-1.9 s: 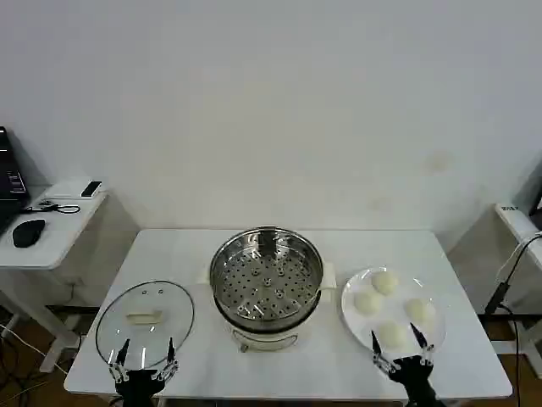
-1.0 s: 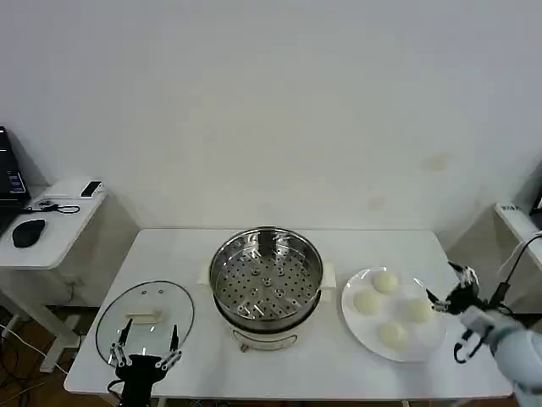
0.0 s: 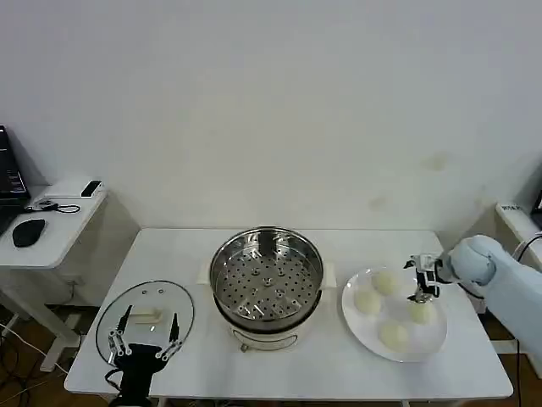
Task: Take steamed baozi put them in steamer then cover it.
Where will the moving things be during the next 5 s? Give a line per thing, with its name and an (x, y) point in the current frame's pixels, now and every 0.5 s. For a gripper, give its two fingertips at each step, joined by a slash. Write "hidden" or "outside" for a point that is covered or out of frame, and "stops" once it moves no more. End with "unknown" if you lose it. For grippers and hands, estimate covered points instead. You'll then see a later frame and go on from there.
white baozi: (385, 282) (385, 282) (385, 282) (384, 281) (374, 246) (334, 220) (285, 228) (265, 244) (261, 250) stops
robot's left gripper: (138, 304)/(177, 311) (137, 304)/(175, 311) (136, 304)/(175, 311) (135, 304)/(174, 311) (137, 306)/(176, 312) (138, 308)/(176, 315) (127, 307)/(166, 313) (119, 311)/(159, 314) (115, 310)/(155, 312) (115, 308)/(156, 310) (113, 300)/(153, 302)
robot's right gripper: (402, 298)/(400, 273) (386, 297)/(385, 273) (384, 296)/(383, 278) (386, 292)/(385, 276) (384, 261)/(381, 244) (331, 221)/(326, 204) (283, 244)/(272, 229) (269, 255)/(254, 244) (272, 263)/(249, 250) (273, 257)/(249, 243) (320, 245)/(301, 223)

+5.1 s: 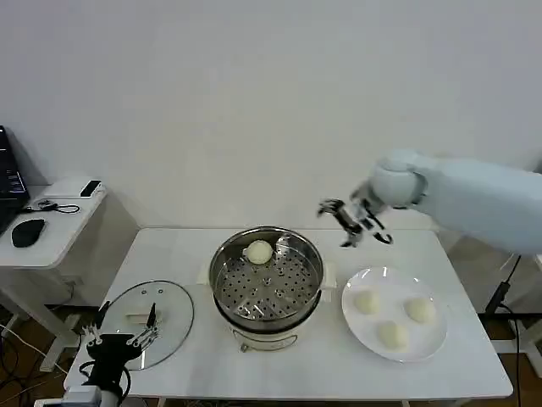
white baozi: (367, 302) (367, 302) (367, 302) (366, 302) (362, 297) (352, 272) (342, 248) (315, 240) (262, 257) (242, 271) (235, 278)
robot's left gripper: (115, 298)/(154, 299) (115, 288)/(154, 290) (113, 290)/(152, 292) (112, 290)/(151, 292) (111, 291)/(150, 293) (109, 290)/(149, 292) (112, 285)/(151, 287) (106, 277)/(146, 279) (97, 275)/(138, 275) stops
robot's right gripper: (338, 250)/(320, 226) (380, 285)/(370, 258) (378, 309)/(373, 283) (367, 316)/(364, 290) (363, 315)/(361, 295) (367, 308)/(365, 288) (358, 267)/(356, 247) (307, 249)/(306, 226) (257, 272)/(256, 250) (234, 289)/(232, 267) (230, 293)/(227, 265)

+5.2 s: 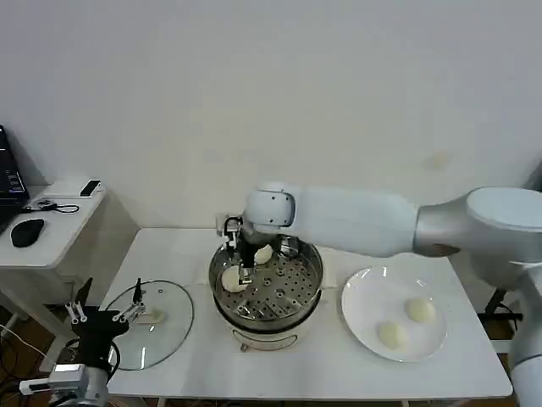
white baozi: (392, 335) (392, 335) (392, 335) (392, 335) (392, 335) (392, 335) (392, 334) (393, 327) (397, 291) (359, 261) (311, 246)
robot's left gripper: (97, 275)/(138, 275) (110, 272)/(151, 274) (124, 269)/(165, 273) (124, 273)/(164, 277) (125, 276)/(165, 280) (122, 277)/(162, 281) (122, 277)/(162, 281) (122, 277)/(162, 281) (123, 276)/(163, 280) (117, 277)/(157, 280) (102, 279)/(144, 280)
robot's right gripper: (233, 284)/(230, 256) (282, 262)/(277, 233) (357, 284)/(353, 254) (401, 335)/(392, 304) (408, 349)/(399, 318) (396, 351)/(388, 321) (389, 347)/(385, 324) (390, 343)/(386, 321) (396, 310)/(391, 288) (373, 256)/(368, 233) (313, 262)/(301, 241)

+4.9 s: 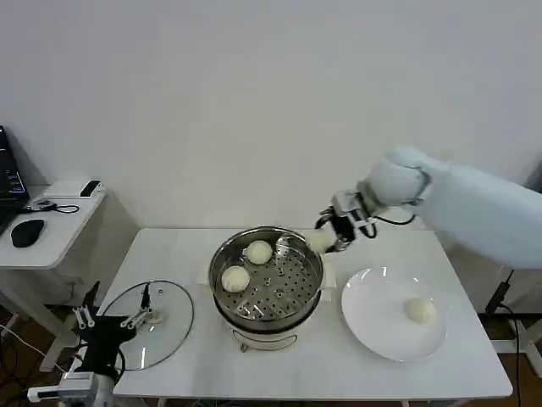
white baozi: (320, 240) (277, 271) (265, 292) (266, 297) stops
robot's left gripper: (106, 278)/(147, 280) (91, 280)/(135, 281) (86, 280)/(130, 280) (86, 281)/(130, 281) (89, 277)/(133, 278) (103, 270)/(145, 273) (117, 265)/(158, 271) (121, 270)/(161, 276) (119, 274)/(159, 279) stops
robot's right gripper: (323, 256)/(314, 234) (283, 287)/(266, 269) (274, 305)/(253, 292) (280, 312)/(251, 299) (281, 296)/(254, 280) (326, 260)/(308, 235) (401, 285)/(389, 257) (435, 310)/(427, 282) (433, 323)/(426, 295) (425, 323)/(420, 296) (417, 319)/(412, 294)

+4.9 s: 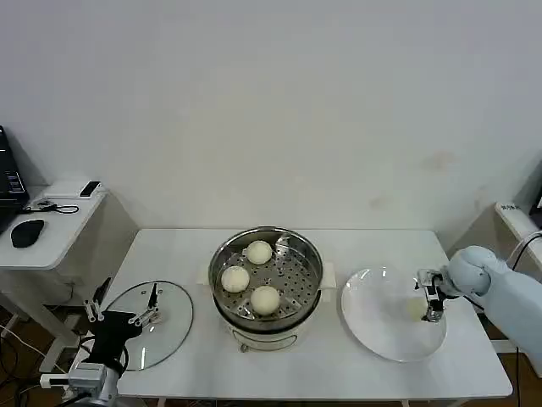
white baozi: (420, 309) (419, 307) (424, 297) (401, 257) (339, 235) (311, 244) (293, 259) (288, 264) stops
robot's right gripper: (417, 319)/(412, 294) (417, 320)/(414, 299) (422, 314)/(419, 293) (408, 274)/(405, 253) (341, 244)/(338, 222) (292, 257)/(290, 234) (288, 274)/(288, 252) (288, 279)/(288, 252) (284, 265)/(286, 237) (271, 225)/(284, 195) (309, 199)/(339, 179)

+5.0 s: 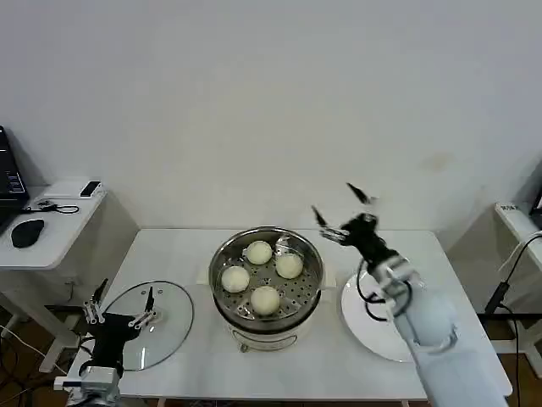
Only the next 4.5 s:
glass lid with cream handle: (145, 326) (145, 326) (145, 326) (145, 326) (145, 326) (142, 321) (139, 316) (134, 308) (120, 286) (145, 266)
robot's left gripper: (114, 277)/(153, 283) (116, 289)/(143, 305) (134, 307)/(143, 325) (136, 303)/(140, 321) (142, 296)/(145, 314) (147, 296)/(147, 296) (150, 296)/(150, 296) (141, 287)/(141, 287) (117, 264)/(117, 264) (139, 238)/(139, 238)
robot's right gripper: (309, 199)/(339, 179) (385, 229)/(421, 222) (405, 252)/(442, 249) (408, 263)/(445, 262) (407, 269)/(444, 268) (405, 272)/(442, 271) (405, 271)/(442, 271) (403, 273)/(440, 271) (403, 280)/(439, 277) (393, 287)/(428, 283)

